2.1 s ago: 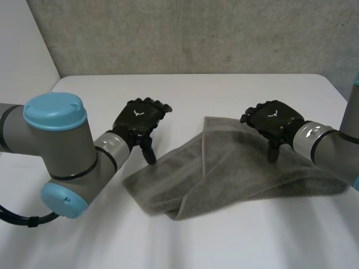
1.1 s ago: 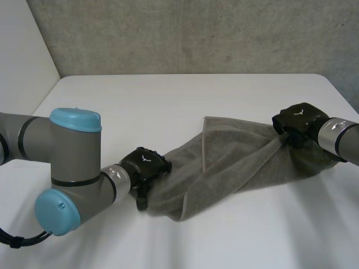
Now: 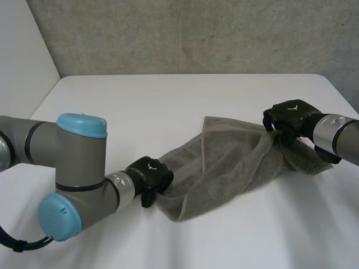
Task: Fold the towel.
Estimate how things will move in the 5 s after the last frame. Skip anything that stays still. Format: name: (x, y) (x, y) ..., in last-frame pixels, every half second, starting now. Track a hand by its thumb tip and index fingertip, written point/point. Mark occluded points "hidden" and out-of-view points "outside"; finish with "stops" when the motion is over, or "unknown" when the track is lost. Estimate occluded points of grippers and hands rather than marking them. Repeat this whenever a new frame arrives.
grey towel: (232, 164) (223, 181) (215, 198) (210, 207) (208, 203) (211, 199) (185, 107) (175, 98) (186, 140) stops
left robot hand: (146, 205)/(168, 183) (140, 188)/(159, 167) (133, 171)/(149, 151) (129, 160)/(142, 142) (127, 158)/(140, 141) (128, 142)/(140, 126) (114, 74)/(122, 57) (106, 111)/(115, 92) (104, 166)/(117, 145) (102, 163)/(114, 143) (102, 164)/(113, 144)
right robot hand: (286, 143)/(269, 129) (261, 153)/(241, 135) (236, 163)/(214, 140) (219, 160)/(197, 137) (214, 138)/(197, 122) (234, 128)/(218, 116) (262, 86)/(246, 70) (270, 123)/(253, 106) (273, 169)/(256, 155) (279, 190)/(257, 159) (289, 192)/(271, 169)

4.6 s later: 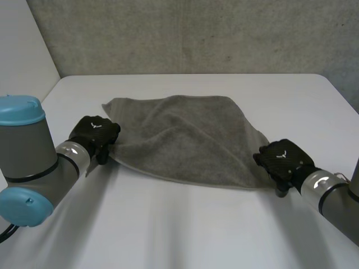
grey towel: (188, 142) (188, 141) (189, 135) (198, 139) (208, 121) (200, 82) (185, 36) (192, 124) (197, 136) stops
left robot hand: (102, 163)/(113, 142) (102, 165)/(113, 144) (103, 168)/(114, 147) (105, 183)/(117, 162) (74, 132)/(85, 107) outside outside (79, 124)/(86, 111) (74, 120)/(81, 106) (102, 115)/(106, 101) (110, 124)/(119, 90)
right robot hand: (280, 195)/(257, 160) (292, 191)/(274, 171) (303, 176)/(287, 156) (328, 157)/(317, 139) (351, 114)/(341, 97) outside outside (312, 109)/(297, 94) (319, 118)/(303, 103) (294, 122)/(284, 106) (287, 125)/(276, 93)

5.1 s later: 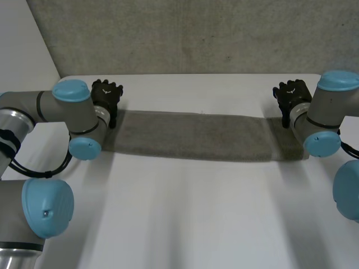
grey towel: (199, 136) (199, 136) (203, 136) (208, 136) (227, 140) (222, 144) (209, 144) (207, 145) (205, 149) (203, 152) (204, 153)
left robot hand: (112, 126)/(121, 88) (118, 91)/(120, 42) (113, 120)/(119, 67) (109, 148)/(118, 93) (106, 159)/(116, 102) (106, 154)/(115, 97) (110, 152)/(119, 95) (114, 153)/(124, 95) (117, 150)/(128, 92) (121, 148)/(132, 89) (155, 163)/(165, 110)
right robot hand: (286, 126)/(275, 91) (298, 104)/(284, 58) (309, 121)/(296, 88) (321, 139)/(308, 118) (304, 108)/(292, 91) (218, 129)/(202, 104) (215, 167)/(195, 136) (248, 175)/(230, 141) (220, 175)/(205, 143) (192, 174)/(179, 145) (215, 175)/(199, 139)

